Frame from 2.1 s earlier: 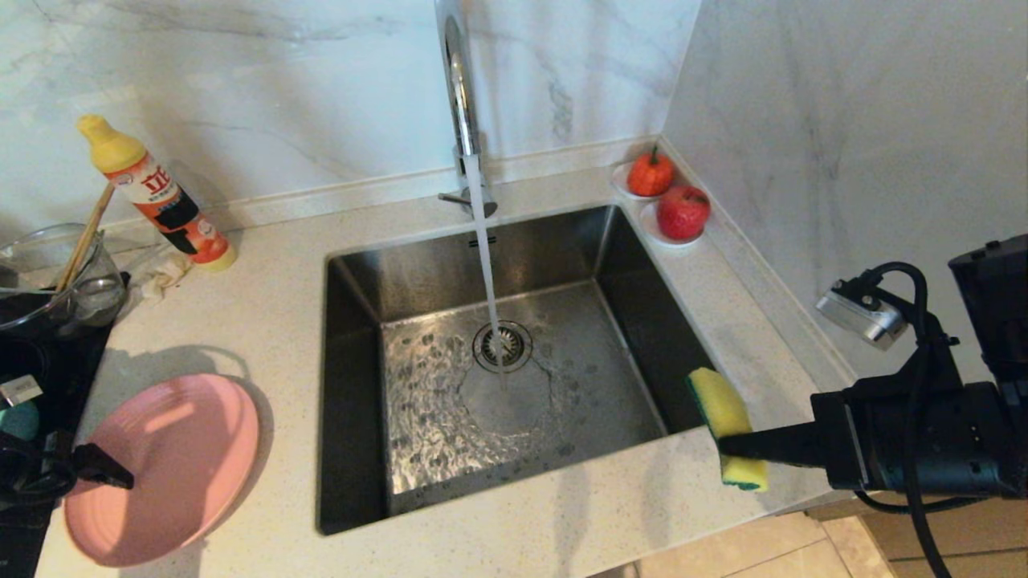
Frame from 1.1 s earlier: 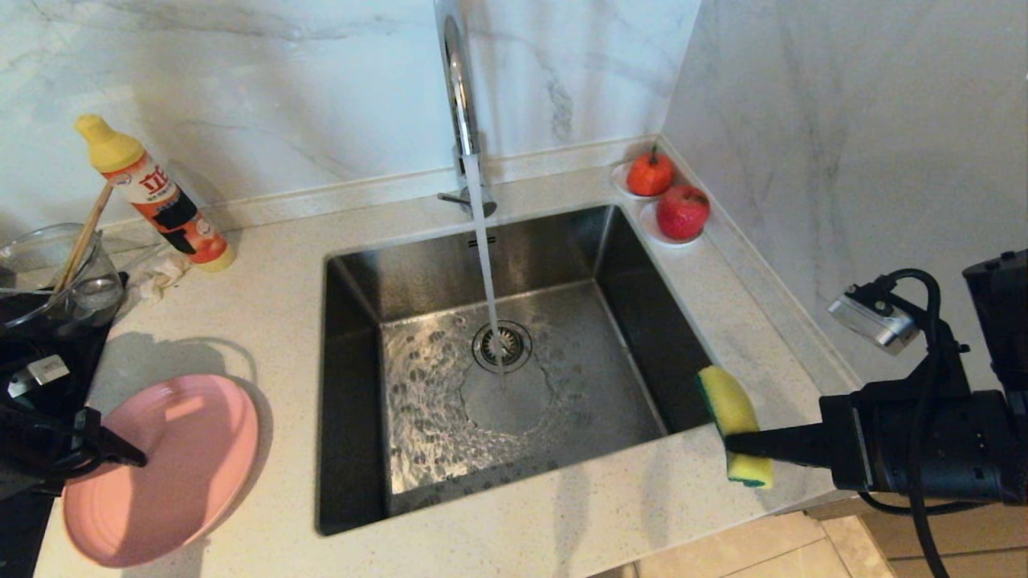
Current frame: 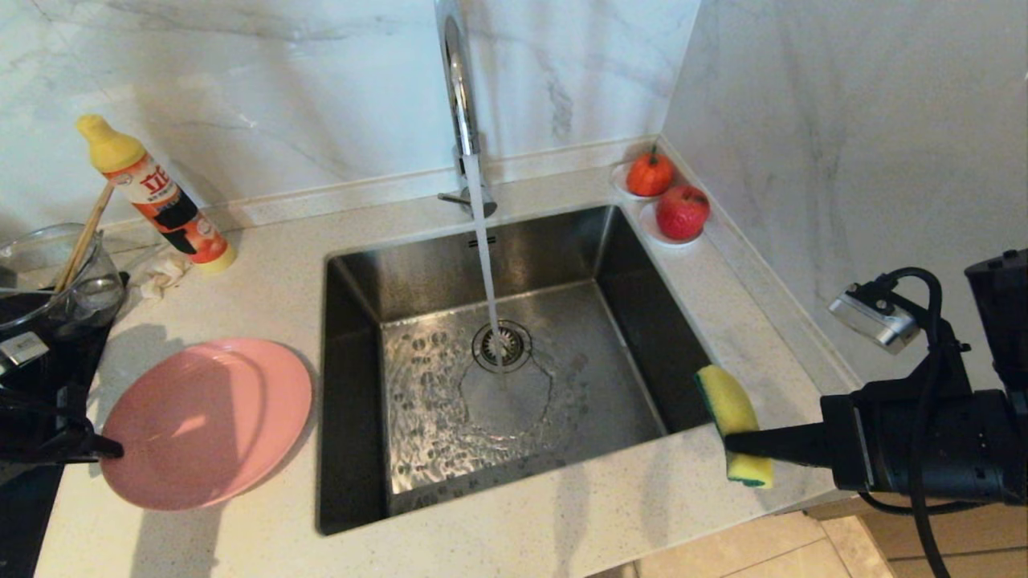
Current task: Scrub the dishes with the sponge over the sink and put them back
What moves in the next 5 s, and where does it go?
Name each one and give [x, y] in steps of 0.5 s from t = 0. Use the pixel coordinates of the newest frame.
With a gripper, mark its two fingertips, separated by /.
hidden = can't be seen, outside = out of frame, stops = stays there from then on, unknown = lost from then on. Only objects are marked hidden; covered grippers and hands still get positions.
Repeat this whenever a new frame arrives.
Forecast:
pink plate: [206, 424] [252, 364] [329, 297] [400, 300] [441, 308] [472, 309] [499, 329] [505, 329] [448, 329] [400, 312] [362, 275]
yellow and green sponge: [734, 427] [735, 424] [748, 417] [746, 417] [749, 414] [753, 420] [756, 424] [760, 430] [763, 433] [765, 443] [765, 459]
robot's left gripper: [113, 453]/[115, 452] [151, 392]/[152, 391] [243, 327]/[244, 326] [329, 328]/[330, 327] [374, 331]/[375, 330] [412, 328]/[413, 328] [434, 348]/[435, 347] [447, 346]/[448, 345] [399, 353]/[400, 353] [303, 330]/[304, 329] [273, 293]/[274, 293]
robot's right gripper: [731, 438]/[732, 438] [731, 435]/[732, 436] [744, 428]/[745, 428] [741, 428]/[742, 429] [747, 422]/[748, 423] [749, 430]/[750, 431] [749, 435]/[750, 436] [756, 440]/[757, 440] [758, 439]/[759, 439] [759, 450]/[760, 450] [760, 468]/[761, 469]

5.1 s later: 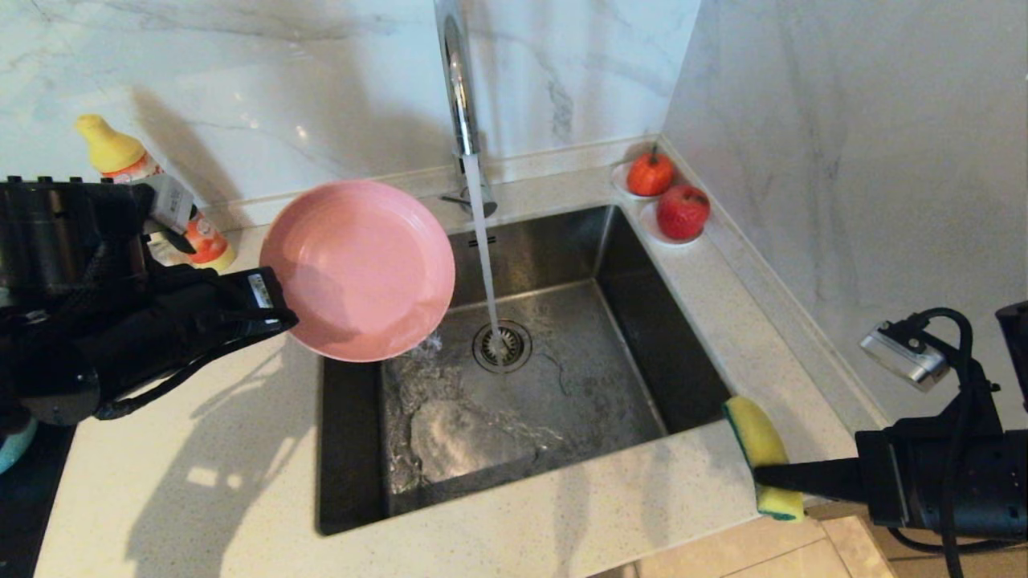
pink plate: [357, 270] [355, 234] [356, 252] [354, 310] [371, 369] [402, 379] [440, 343] [482, 293] [494, 280] [490, 285] [486, 291]
yellow and green sponge: [765, 461] [763, 468] [799, 480] [806, 500] [741, 515] [681, 518] [632, 505] [576, 486] [533, 460] [497, 431] [470, 407]
robot's left gripper: [273, 287]/[274, 287] [270, 249]/[271, 249] [250, 257]/[252, 257] [242, 309]/[244, 309] [239, 319]/[240, 320] [288, 346]/[289, 347] [337, 271]/[338, 272] [383, 252]/[385, 253] [394, 253]/[396, 254] [392, 270]/[393, 271] [384, 277]/[385, 278]
robot's right gripper: [760, 470]/[761, 470] [757, 480]/[758, 480] [790, 497]/[791, 497] [814, 518]/[814, 518] [737, 523]/[737, 522] [674, 553]/[675, 552] [643, 537]/[644, 536] [572, 519]/[574, 518] [511, 464]/[513, 464] [467, 434]/[469, 435] [450, 425]/[452, 425]

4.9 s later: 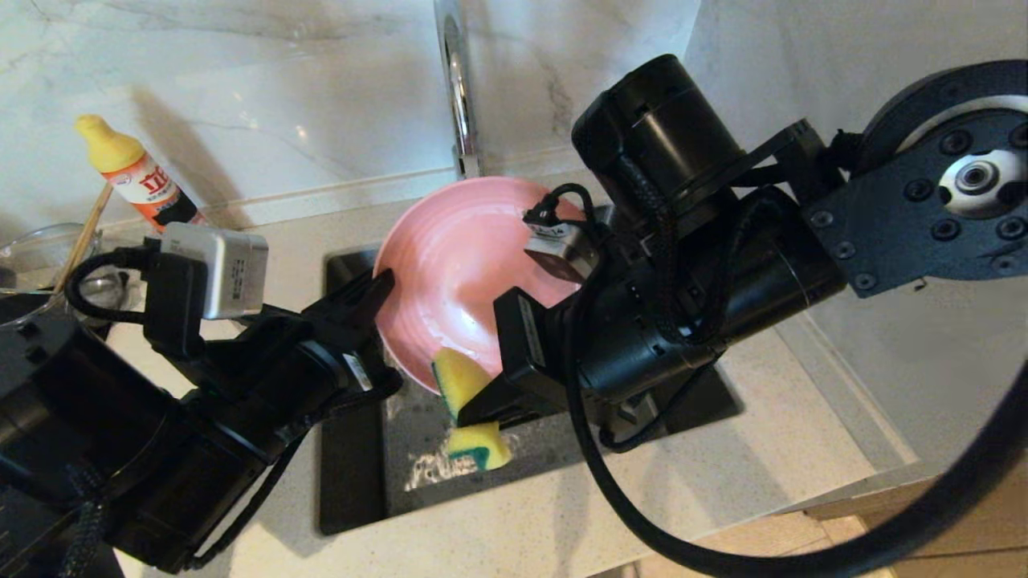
pink plate: [487, 289] [486, 297] [485, 305] [481, 306] [478, 306] [477, 311] [482, 325] [477, 301] [477, 299] [481, 314] [485, 329]
yellow and green sponge: [471, 409] [468, 400] [466, 390] [471, 376] [475, 361] [485, 342] [503, 314] [518, 309] stops
robot's left gripper: [385, 273]/[386, 273] [383, 290]/[385, 290] [383, 285]/[384, 285] [379, 285]/[381, 286] [375, 290]/[377, 290] [376, 295]/[377, 295] [377, 308]/[379, 309] [371, 290]/[372, 291] [366, 269]/[367, 269] [380, 318]/[382, 318] [377, 308]/[379, 309]
robot's right gripper: [452, 422]/[454, 423] [463, 400]/[465, 400] [448, 402]/[451, 402] [443, 404]/[445, 404] [459, 372]/[461, 373] [480, 342]/[482, 343] [507, 307]/[509, 308] [520, 289]/[522, 289] [510, 332]/[512, 333] [472, 326]/[474, 327] [515, 295]/[517, 295]

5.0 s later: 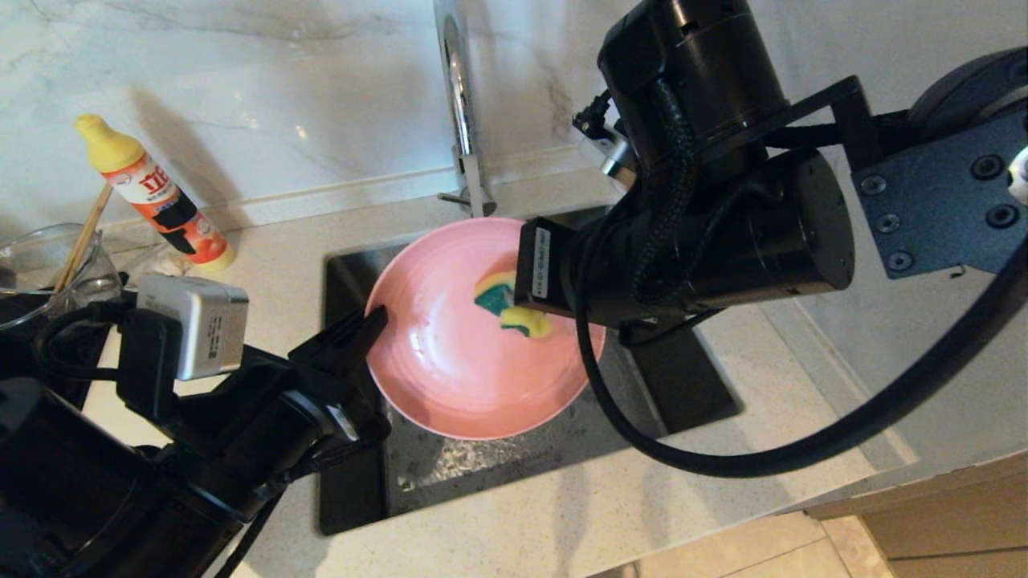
pink plate: [485, 329] [492, 320] [499, 311] [496, 305] [491, 299] [492, 291] [492, 307] [484, 350] [472, 360] [481, 317] [503, 305]
yellow and green sponge: [514, 303] [503, 328] [491, 352] [515, 335] [543, 313] [538, 336] [557, 306] [623, 245] [693, 284] [708, 360] [690, 384]
robot's left gripper: [377, 308]/[379, 309] [375, 270]/[377, 271] [399, 288]/[401, 288] [402, 307]/[404, 308] [385, 295]/[387, 295] [381, 266]/[382, 267] [386, 291]/[388, 291] [397, 346]/[398, 346] [384, 365]/[385, 365] [405, 316]/[406, 315] [437, 315]/[438, 314]
robot's right gripper: [515, 295]/[517, 295] [528, 343]/[530, 343] [484, 367]/[486, 368] [483, 309]/[485, 310] [546, 282]/[548, 283] [543, 352]/[545, 353] [527, 331]/[529, 331] [631, 221]/[633, 222] [705, 300]/[706, 300] [711, 378]/[713, 378] [685, 396]/[687, 396]

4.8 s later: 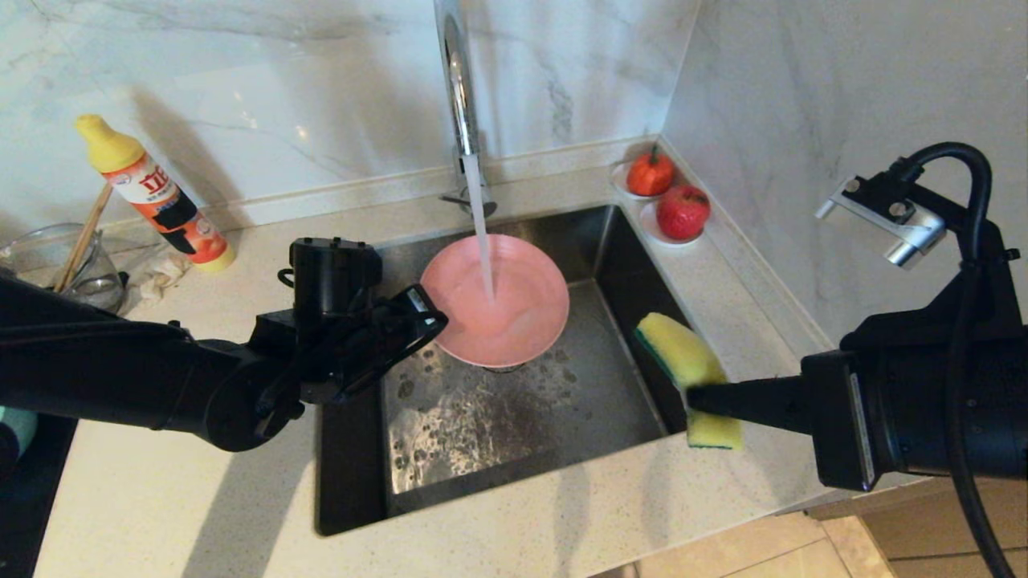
pink plate: [495, 300] [514, 313] [516, 329] [502, 336] [464, 343] [405, 320] [359, 260] [350, 231] [337, 196] [309, 153] [311, 240]
yellow and green sponge: [692, 382] [687, 387] [687, 382] [686, 392] [682, 396] [681, 402] [685, 410] [680, 413] [671, 410] [670, 405] [680, 396]
robot's left gripper: [425, 310]/[425, 309] [446, 323]/[447, 323] [448, 341]/[448, 341] [434, 349]/[435, 348] [393, 355]/[393, 354] [330, 325]/[331, 324] [267, 249]/[268, 249] [245, 214]/[246, 214] [229, 173]/[231, 174] [174, 108]/[176, 108] [208, 204]/[209, 204]
robot's right gripper: [691, 392]/[693, 392] [685, 398]/[687, 397] [685, 394]/[686, 393] [683, 404]/[685, 404] [681, 402]/[682, 402] [681, 414]/[682, 414] [686, 422]/[687, 422] [680, 426]/[682, 426] [668, 420]/[670, 420] [667, 417]/[669, 416] [676, 406]/[677, 406]

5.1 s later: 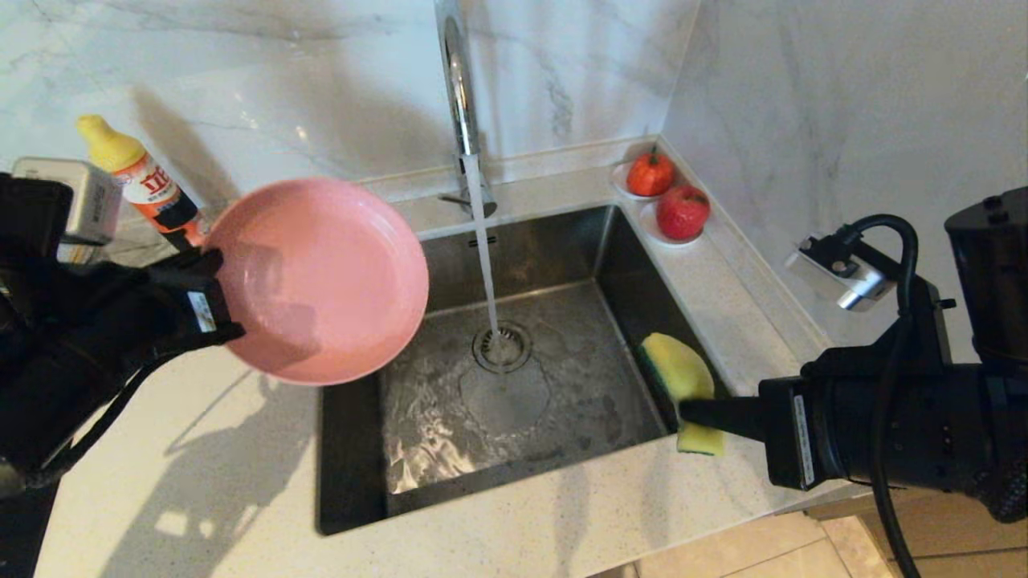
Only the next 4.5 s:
pink plate: [315, 281] [271, 373] [230, 358] [194, 361] [188, 372] stops
yellow and green sponge: [684, 393] [699, 401] [700, 402] [693, 407] [691, 405] [690, 405] [689, 409] [688, 413] [693, 413] [698, 427]
robot's left gripper: [214, 252]/[215, 252] [173, 377]/[175, 377] [129, 360]/[131, 360] [88, 378]/[89, 377] [104, 408]/[105, 408] [73, 414]/[119, 390] [52, 342]/[116, 310] [224, 253]/[225, 253] [152, 216]/[153, 216] outside
robot's right gripper: [682, 406]/[683, 406] [698, 413]/[699, 413] [700, 412]/[701, 412] [694, 418]/[695, 418] [691, 415]/[692, 415] [690, 415]/[691, 415] [688, 424]/[690, 424] [689, 421]/[690, 421] [693, 422]/[694, 422] [699, 439]/[700, 439]

